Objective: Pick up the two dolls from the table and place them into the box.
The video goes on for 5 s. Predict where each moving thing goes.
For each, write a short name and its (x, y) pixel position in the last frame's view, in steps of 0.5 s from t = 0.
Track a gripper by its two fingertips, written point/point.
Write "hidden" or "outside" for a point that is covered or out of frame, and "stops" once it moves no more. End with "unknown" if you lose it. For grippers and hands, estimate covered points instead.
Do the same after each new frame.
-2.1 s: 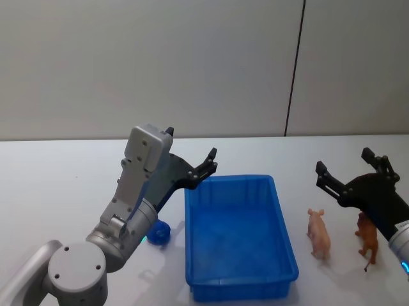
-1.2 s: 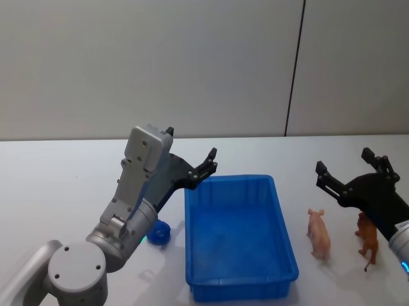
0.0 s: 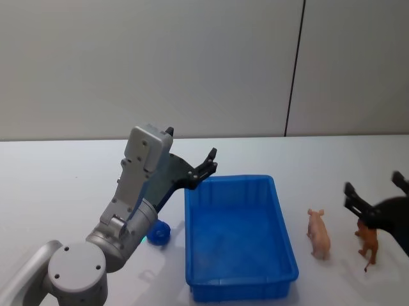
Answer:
brown toy lion: (367, 235) (367, 235) (367, 235) (367, 235) (367, 235) (366, 234) (364, 233) (360, 218) (342, 189) (310, 168) (264, 172)
robot's right gripper: (347, 188)/(392, 177) (380, 216)/outside (365, 228)/outside (353, 232)/(396, 229) (346, 231)/(388, 229) (352, 230)/(377, 229) (357, 230)/(371, 230) (354, 219)/(367, 218) (340, 185)/(353, 183) (306, 167)/(319, 163) (259, 174)/(272, 168)

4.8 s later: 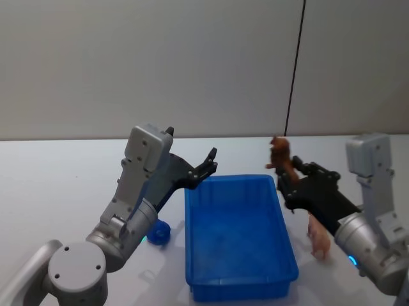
brown toy lion: (284, 166) (234, 182) (215, 202) (228, 200) (248, 232) (256, 245) stops
robot's right gripper: (279, 169)/(292, 164) (229, 190)/(240, 182) (211, 207)/(222, 199) (224, 205)/(235, 198) (222, 209)/(245, 194) (235, 202)/(269, 181) (274, 204)/(310, 186) (286, 229)/(323, 213) (312, 239)/(353, 226) (312, 251)/(351, 239) (302, 250)/(339, 237)

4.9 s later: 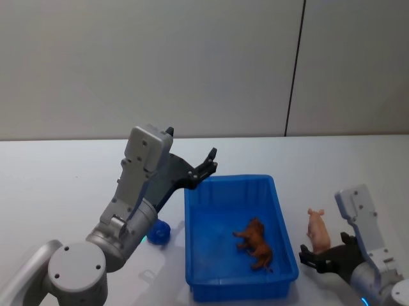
pink toy pig: (318, 234) (318, 231) (318, 227) (314, 206) (297, 179) (263, 186) (219, 222) (210, 231) stops
robot's left gripper: (172, 129)/(212, 149) (172, 129)/(212, 149) (172, 129)/(212, 149) (172, 129)/(212, 149) (172, 129)/(212, 149) (172, 129)/(212, 149) (172, 129)/(212, 149) (172, 129)/(212, 149) (172, 129)/(212, 149) (166, 134)/(207, 154) (136, 161)/(176, 179)
robot's right gripper: (304, 251)/(341, 238) (303, 247)/(330, 237) (309, 243)/(322, 238) (308, 222)/(323, 217) (287, 192)/(302, 186) (256, 197)/(269, 189) (226, 221)/(253, 204) (222, 222)/(255, 201) (256, 198)/(291, 181) (307, 191)/(347, 179) (333, 191)/(374, 181)

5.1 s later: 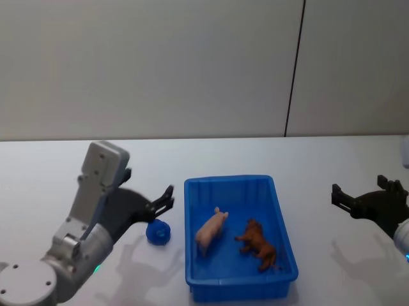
round blue toy: (158, 232) (158, 232) (158, 232) (158, 232) (158, 232) (158, 232) (158, 232) (158, 231) (154, 224) (147, 213) (139, 189)
robot's left gripper: (129, 170)/(169, 187) (117, 197)/(154, 215) (123, 202)/(157, 222) (131, 209)/(163, 228) (140, 213)/(170, 232) (140, 215)/(169, 234) (139, 214)/(168, 231) (144, 218)/(169, 234) (150, 222)/(167, 233) (146, 216)/(160, 225) (131, 179)/(144, 186)
robot's right gripper: (335, 191)/(376, 181) (341, 191)/(383, 182) stops

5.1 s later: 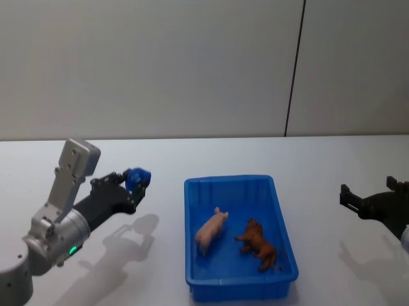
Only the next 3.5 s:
round blue toy: (137, 181) (156, 161) (193, 175) (223, 213) (236, 240) (224, 250) (213, 261) (206, 268)
robot's left gripper: (130, 172)/(143, 179) (150, 152)/(160, 159) (191, 168)/(197, 174) (230, 184)/(240, 194) (232, 178)/(252, 202) (204, 162)/(232, 187) (165, 144)/(198, 165) unknown

